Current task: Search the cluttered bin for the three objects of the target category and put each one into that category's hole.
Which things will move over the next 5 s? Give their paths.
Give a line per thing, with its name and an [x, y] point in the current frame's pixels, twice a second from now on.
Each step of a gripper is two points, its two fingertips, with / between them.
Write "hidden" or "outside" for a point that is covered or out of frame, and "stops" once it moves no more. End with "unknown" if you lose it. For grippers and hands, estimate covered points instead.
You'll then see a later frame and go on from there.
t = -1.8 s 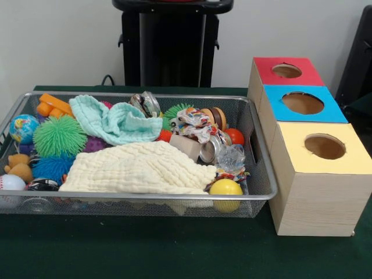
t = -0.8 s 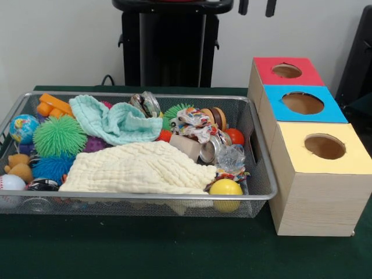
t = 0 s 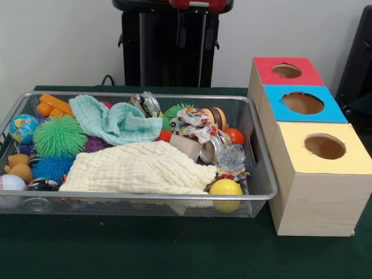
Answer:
gripper: [202, 47]/[182, 46] [200, 56]/[180, 56] [200, 61]/[181, 62] [203, 67]/[184, 68] [209, 83]/[191, 84] [208, 92]/[191, 94] [203, 95]/[186, 97] [195, 95]/[178, 97] [195, 95]/[178, 97] [199, 98]/[182, 100] [192, 96]/[174, 99]

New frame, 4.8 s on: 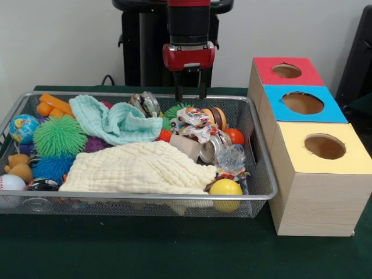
gripper: [197, 98]/[180, 100] [171, 88]/[152, 90] [163, 76]/[144, 78] [158, 77]/[137, 79] [120, 89]/[97, 89] [86, 100]/[61, 100] [71, 114]/[45, 114] [53, 132]/[25, 133] [34, 148]/[6, 151] [33, 150]/[7, 152] [37, 138]/[14, 140]

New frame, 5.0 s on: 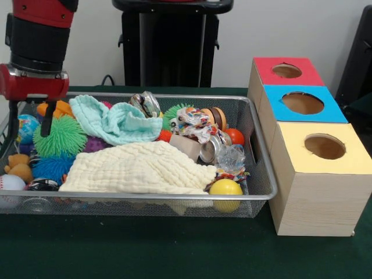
gripper: [37, 138]/[14, 140] [39, 133]/[19, 134] [34, 139]/[16, 140] [26, 152]/[7, 153] [28, 157]/[9, 159] [25, 156]/[6, 157] [24, 157]/[4, 158] [17, 161]/outside [19, 163]/outside [20, 166]/outside [31, 162]/[8, 161]

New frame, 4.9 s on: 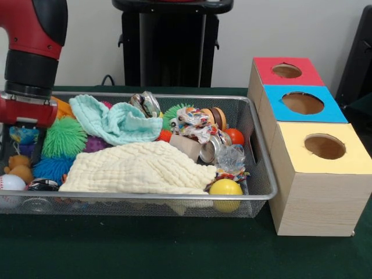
gripper: [28, 163]/[5, 162] [46, 162]/[23, 161] [53, 161]/[32, 162] [47, 161]/[28, 161] [40, 156]/[22, 156] [23, 156]/[6, 155] [10, 166]/outside [7, 172]/outside [11, 166]/outside [17, 157]/outside [17, 157]/outside

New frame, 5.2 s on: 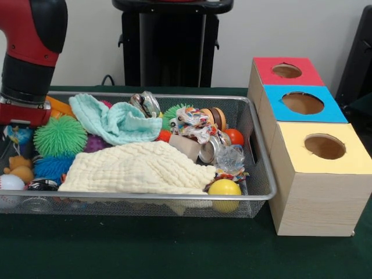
gripper: [19, 158]/outside [21, 159]/outside [25, 156]/[2, 155] [33, 153]/[10, 152] [33, 155]/[9, 153] [41, 162]/[19, 161] [48, 163]/[25, 162] [52, 163]/[31, 163] [45, 162]/[25, 162] [33, 161]/[14, 161] [18, 163]/outside

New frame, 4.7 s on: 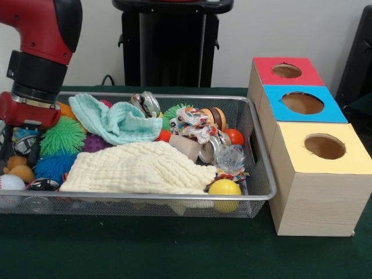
gripper: [25, 162]/[5, 162] [13, 164]/outside [16, 171]/outside [18, 172]/outside [19, 172]/outside [22, 172]/outside [24, 173]/[1, 172] [23, 173]/[4, 173] [16, 174]/[16, 174] [18, 173]/[18, 173] [32, 172]/[9, 172]

